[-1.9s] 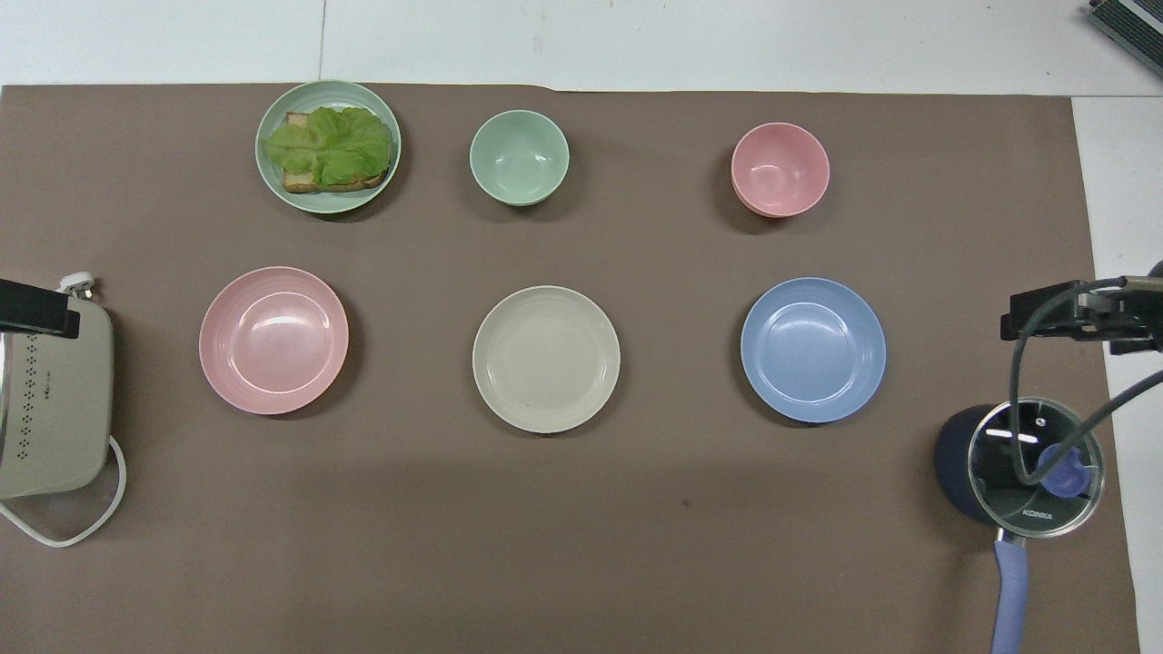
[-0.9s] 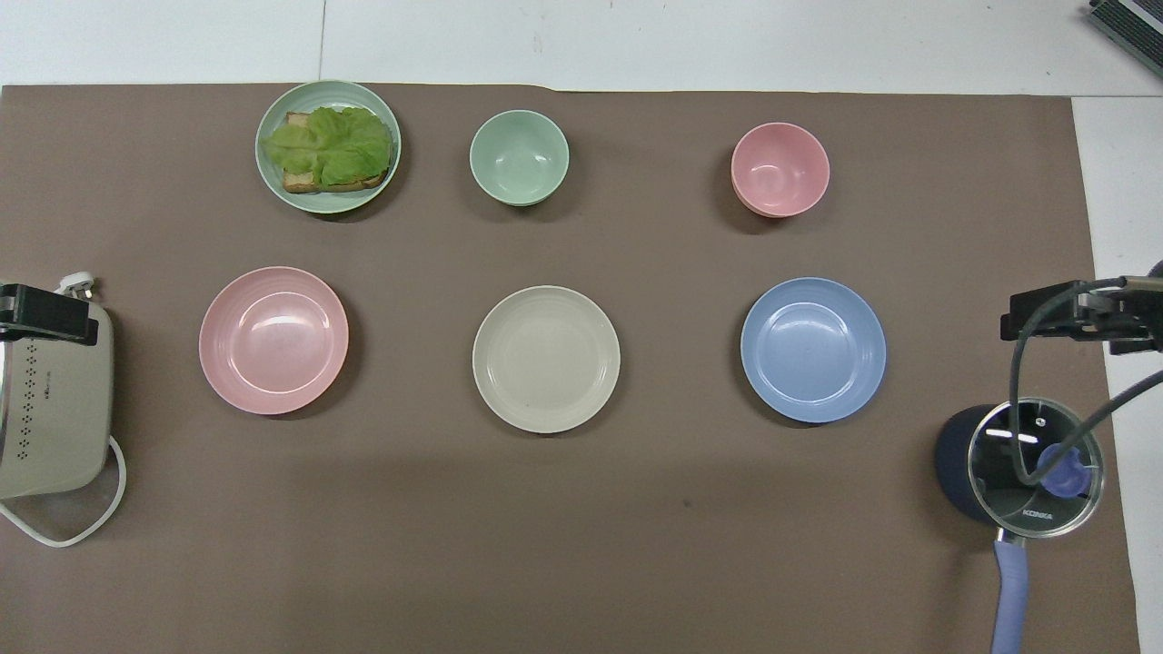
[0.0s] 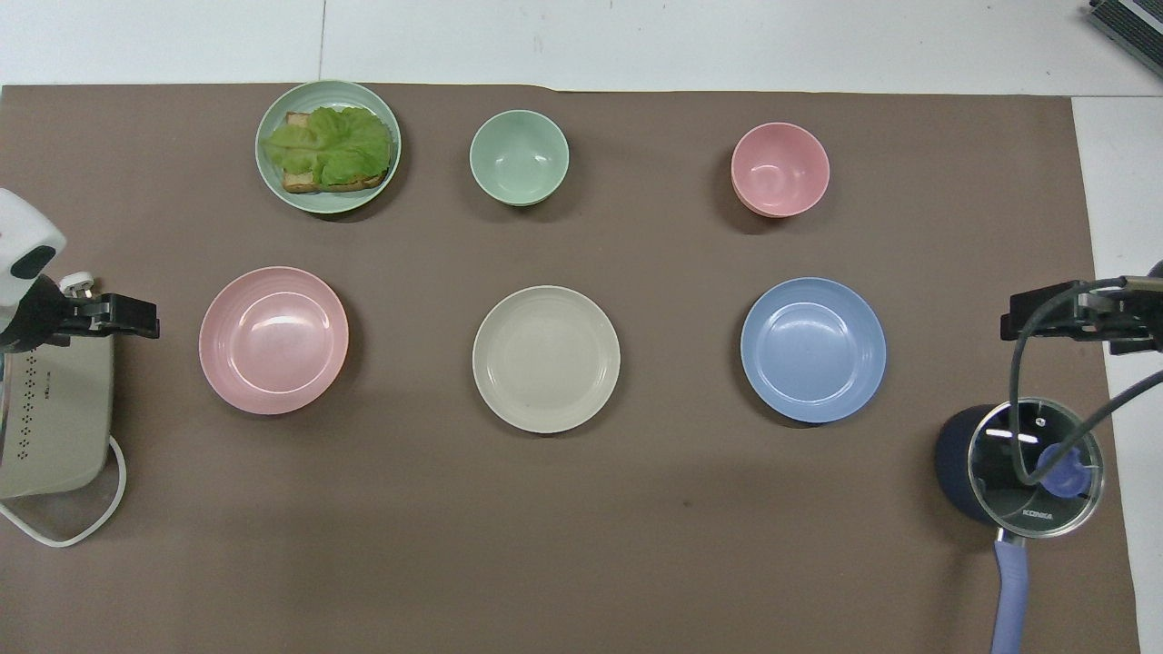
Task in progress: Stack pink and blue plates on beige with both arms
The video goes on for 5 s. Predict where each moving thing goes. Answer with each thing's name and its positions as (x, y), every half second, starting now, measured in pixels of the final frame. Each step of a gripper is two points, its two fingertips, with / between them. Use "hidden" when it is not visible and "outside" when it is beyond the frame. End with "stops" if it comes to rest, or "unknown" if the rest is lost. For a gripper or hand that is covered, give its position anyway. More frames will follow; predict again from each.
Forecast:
pink plate: (273, 340) (273, 340) (273, 340) (273, 340) (277, 345) (285, 349) (276, 324) (308, 295) (430, 291) (523, 313) (535, 335)
robot's left gripper: (146, 327)/(59, 335) (198, 327)/(124, 334) (224, 341)/(155, 349) (233, 350)/(168, 358) (217, 362)/(201, 364) (208, 362)/(204, 363) (193, 340)/(190, 341) (226, 320)/(223, 322) (343, 318)/(340, 319) (450, 340)/(447, 341) (466, 360)/(463, 362)

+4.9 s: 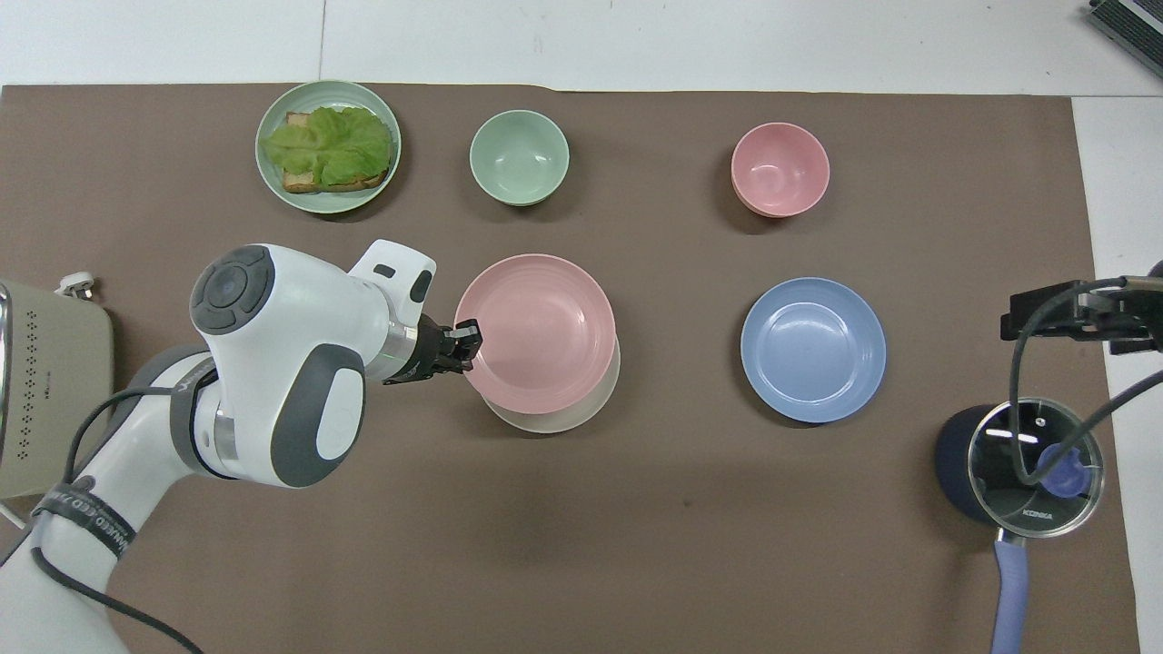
pink plate: (534, 334) (542, 346) (544, 354) stops
robot's left gripper: (465, 359)/(462, 361) (473, 371)/(470, 372) (479, 375)/(476, 376) (498, 361)/(448, 382) (439, 317)/(372, 340) (267, 281)/(187, 297) (193, 271)/(105, 278) (149, 261)/(49, 265) (123, 271)/(14, 274) (103, 273)/outside (102, 273)/outside
robot's right gripper: (1113, 341)/(1009, 328) (1113, 341)/(1009, 328) (1113, 341)/(1009, 328) (1116, 350)/(1017, 333) (1117, 350)/(1018, 336) (1126, 345)/(1023, 335) (1125, 345)/(1023, 336) (1113, 335)/(1014, 325) (1003, 328)/(923, 321) (955, 345)/(888, 343) (914, 350)/(854, 344)

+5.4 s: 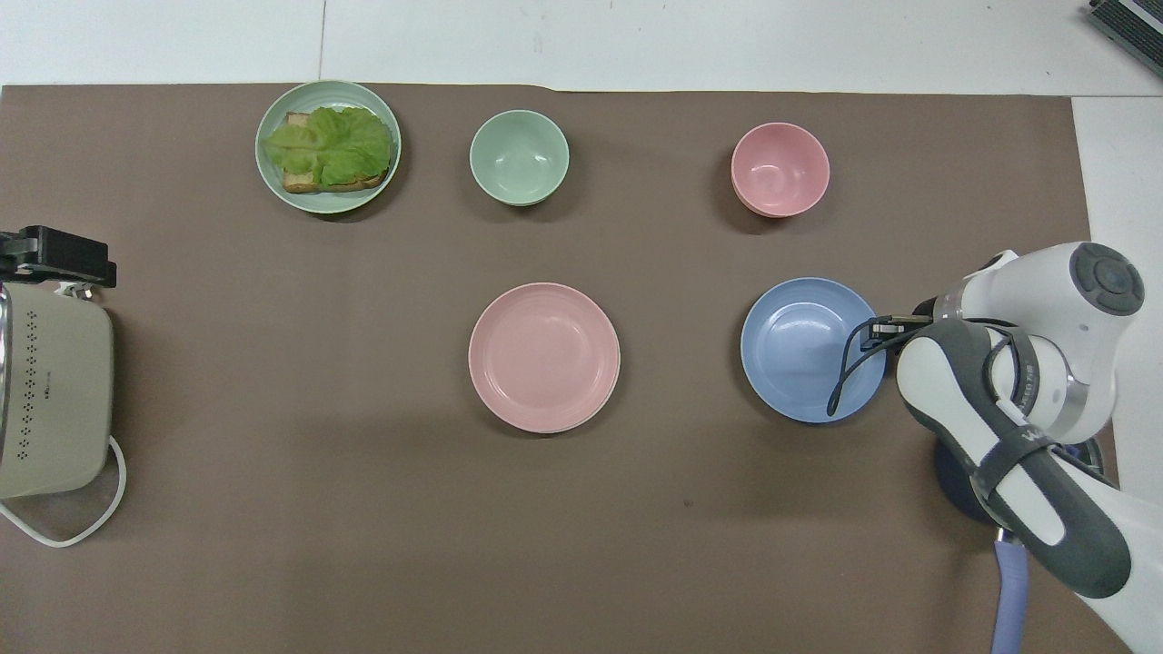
blue plate: (812, 349) (818, 342) (830, 316) (762, 291) (636, 283) (560, 308) (537, 330) (540, 343) (543, 354) stops
robot's right gripper: (897, 348)/(863, 345) (886, 343)/(880, 343) (909, 315)/(906, 314) (846, 289)/(842, 289) (718, 294)/(714, 294) (627, 316)/(624, 316) (609, 339)/(606, 338) (614, 349)/(611, 349) (630, 354)/(599, 351) (664, 337)/(598, 328) (770, 295)/(697, 284)

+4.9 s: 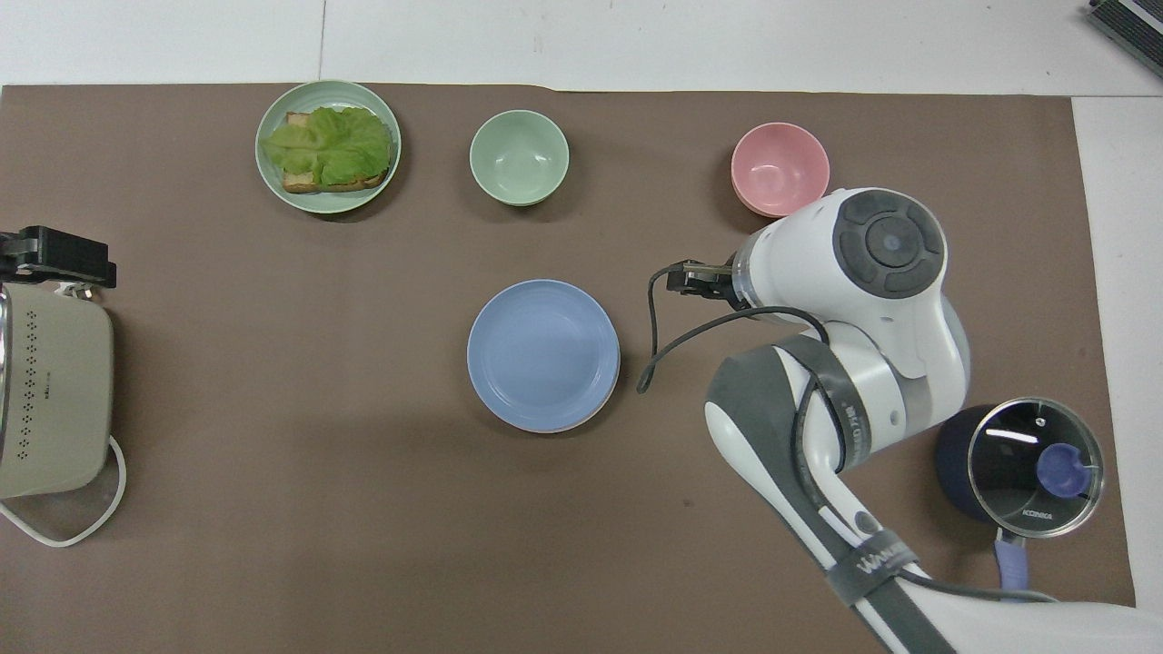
robot's right gripper: (758, 298)/(686, 287) (861, 278)/(780, 259) (940, 301)/(844, 278) (1088, 324)/(978, 305) (1150, 329)/(1040, 320) (1120, 344)/(1014, 334) (1127, 349)/(1020, 345) (1133, 347)/(1025, 343) (1135, 355)/(1026, 350) (1137, 357)/(1028, 353) unknown

